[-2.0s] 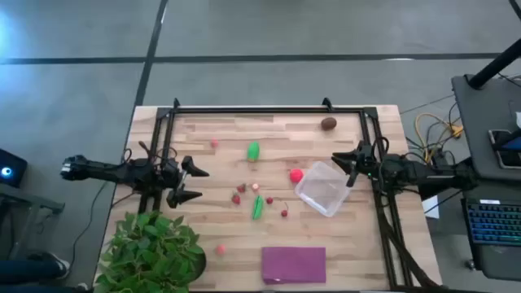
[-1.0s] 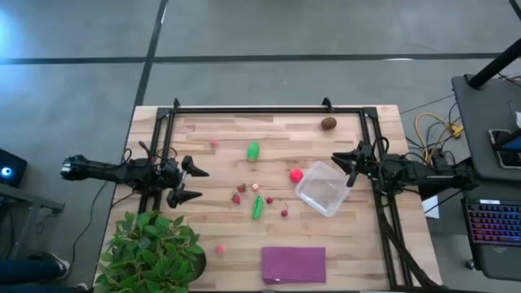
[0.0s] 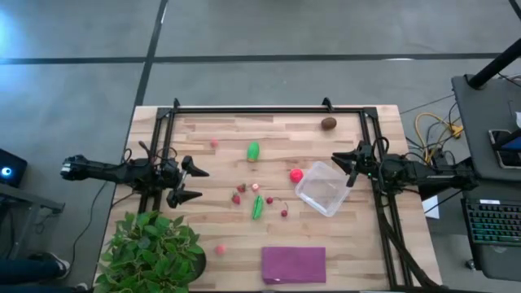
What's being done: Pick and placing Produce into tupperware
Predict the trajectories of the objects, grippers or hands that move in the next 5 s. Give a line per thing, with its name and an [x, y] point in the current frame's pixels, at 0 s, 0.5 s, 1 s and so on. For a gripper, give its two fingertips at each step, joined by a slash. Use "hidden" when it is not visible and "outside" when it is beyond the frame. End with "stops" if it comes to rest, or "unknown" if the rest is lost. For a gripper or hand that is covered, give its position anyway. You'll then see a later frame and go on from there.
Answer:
robot's right gripper: [331, 157]/[332, 154] [331, 156]/[332, 154] [343, 138]/[341, 138] [349, 116]/[347, 114] [314, 159]/[316, 156] [310, 193]/[310, 180] [288, 215]/[288, 201] [289, 219]/[288, 207] [287, 217]/[285, 205] [284, 217]/[283, 207] [283, 215]/[282, 210]

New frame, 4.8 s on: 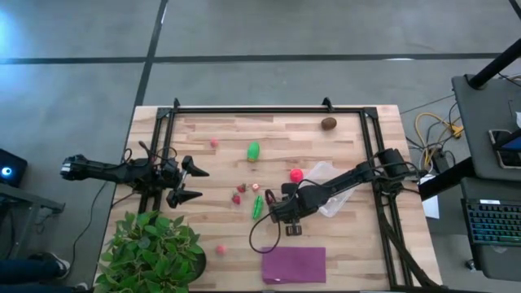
robot's right gripper: [285, 215]/[284, 209] [276, 212]/[276, 206] [319, 192]/[323, 184] [293, 210]/[294, 198] [275, 221]/[276, 209] [267, 232]/[265, 219] [253, 248]/[248, 236] [220, 254]/[218, 242] [220, 252]/[219, 240] [220, 252]/[219, 240] [221, 256]/[220, 244]

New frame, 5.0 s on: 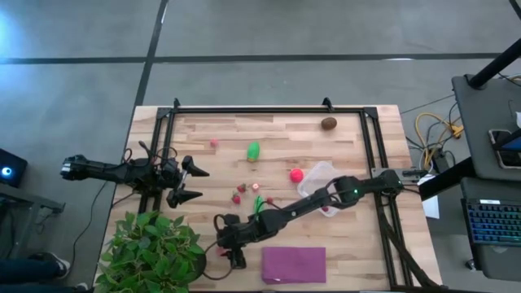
small pink peach: [221, 250] [221, 250] [221, 250] [221, 249] [220, 247] [216, 243] hidden hidden hidden hidden [317, 187]
robot's right gripper: [221, 256]/[220, 244] [220, 253]/[219, 241] [221, 253]/[220, 241] [221, 250]/[220, 241] [220, 247]/[220, 241] [214, 244]/[214, 239] [238, 225]/[239, 220] [291, 192]/[294, 187] [323, 186]/[326, 182] [321, 187]/[332, 181] [326, 142]/[340, 140]

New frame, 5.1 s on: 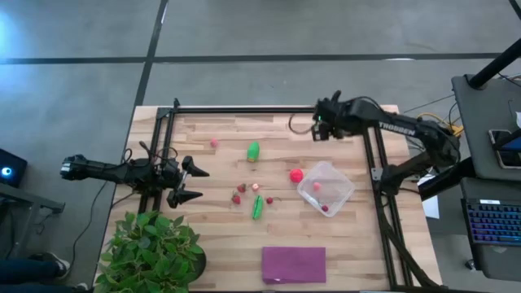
brown kiwi: hidden [328, 124] [328, 124] [328, 124] [328, 124] [330, 128] [331, 131] [333, 132] [335, 134] [333, 144] [332, 174]
robot's right gripper: [325, 135]/[338, 133] [328, 130]/[339, 125] [327, 129]/[332, 119] [331, 131]/[335, 121] [325, 129]/[327, 118] [324, 132]/[328, 121] [327, 138]/[332, 128] [329, 137]/[335, 128] [331, 138]/[337, 130] [327, 144]/[335, 137] [323, 177]/[333, 169]

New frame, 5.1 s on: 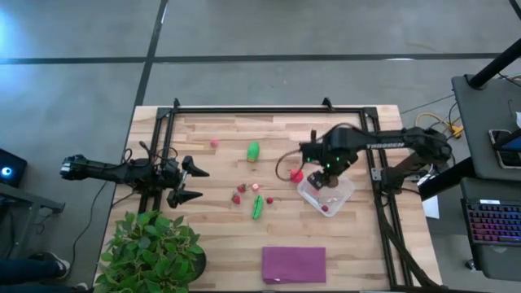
brown kiwi: [331, 181] [334, 184] [336, 187] [335, 190] stops
bright red apple: [296, 175] [296, 175] [296, 175] [297, 175] [297, 176] [297, 175] [304, 167] [325, 177] [322, 180] stops
robot's right gripper: [325, 183]/[335, 175] [318, 181]/[331, 170] [294, 177]/[304, 164] [292, 183]/[300, 169] [294, 183]/[301, 171] [295, 182]/[301, 171] [295, 171]/[303, 160] [321, 184]/[331, 173] [317, 179]/[327, 165] [275, 154]/[286, 144] [281, 166]/[286, 152]

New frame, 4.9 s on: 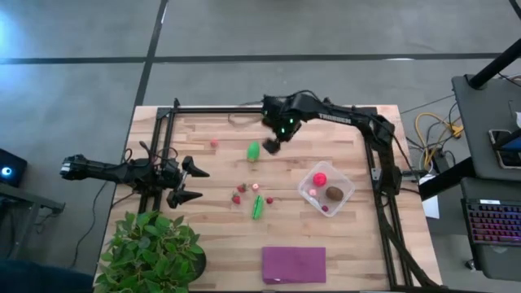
dark red cherry: [325, 208] [325, 208] [325, 208] [325, 208] [325, 208] [325, 208] [325, 208] [325, 208] [325, 209] [324, 211] [308, 217]
brown kiwi: [335, 194] [335, 194] [335, 194] [335, 194] [335, 194] [335, 194] [335, 194] [335, 194] [335, 194] [334, 195] [318, 200]
dark red cherry: [269, 200] [269, 200] hidden hidden hidden hidden hidden hidden hidden hidden [299, 207]
clear plastic container: [326, 189] [326, 189] [326, 189] [326, 189] [326, 189] [326, 189] [326, 189] [326, 189] [327, 189] [325, 191] [313, 199]
robot's right gripper: [270, 154]/[279, 144] [278, 189]/[275, 172] [269, 208]/[269, 191] [270, 208]/[269, 191] [272, 205]/[271, 192] [269, 206]/[269, 195] [269, 205]/[269, 197] [267, 202]/[268, 197] [307, 193]/[311, 187] [310, 201]/[317, 192] [274, 213]/[278, 201]

